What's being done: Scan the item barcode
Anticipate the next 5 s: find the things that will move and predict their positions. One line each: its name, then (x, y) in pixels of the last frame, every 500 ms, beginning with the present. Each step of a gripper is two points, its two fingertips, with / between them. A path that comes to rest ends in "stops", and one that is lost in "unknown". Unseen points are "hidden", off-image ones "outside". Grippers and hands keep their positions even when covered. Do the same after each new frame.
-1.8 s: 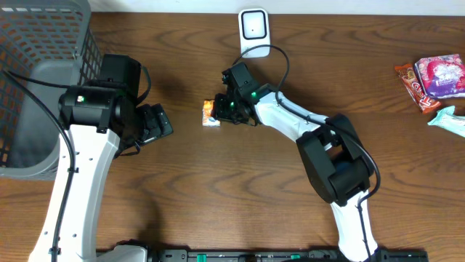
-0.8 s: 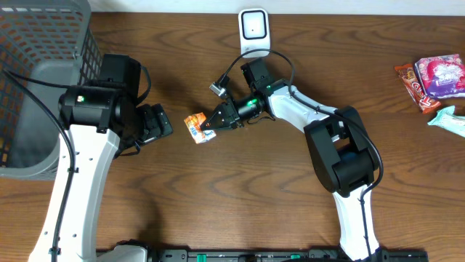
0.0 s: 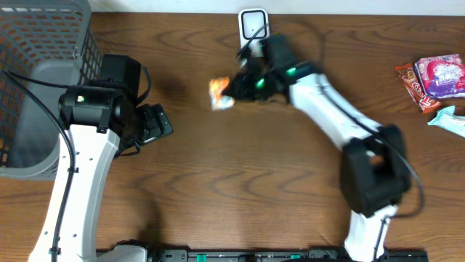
small orange and white packet: (221, 94) (238, 77) (256, 61) (264, 55) (262, 10) hidden hidden hidden hidden hidden (460, 143)
right gripper: (222, 90)/(223, 95) (239, 75)/(240, 79) (256, 60)/(257, 63) (262, 51)/(263, 57) (260, 11)/(263, 14) (258, 4)/(262, 5) outside outside outside outside outside

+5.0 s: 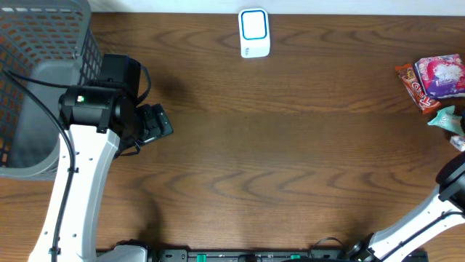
right gripper: outside outside outside outside (339, 122)/(378, 133) (323, 153)/(365, 160) (321, 152)/(364, 158) (318, 148)/(361, 149) (316, 151)/(357, 143) (320, 150)/(361, 144) (323, 150)/(364, 144)

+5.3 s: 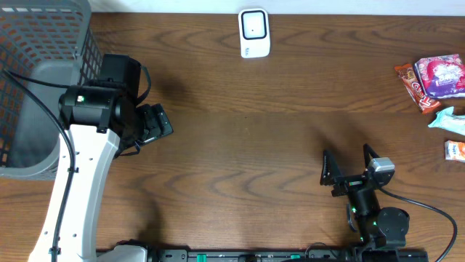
right gripper: (325, 150)/(365, 144) (331, 149)/(372, 146) (337, 148)/(379, 147) (343, 147)/(385, 148) stops

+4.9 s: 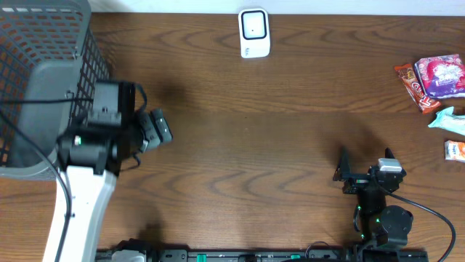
left gripper: (124, 135)/(165, 122) (125, 148)/(169, 143) (123, 154)/(169, 154) (122, 151)/(167, 154) (122, 145)/(167, 149) (122, 138)/(166, 144) (125, 138)/(168, 143) (129, 142)/(171, 147) stops

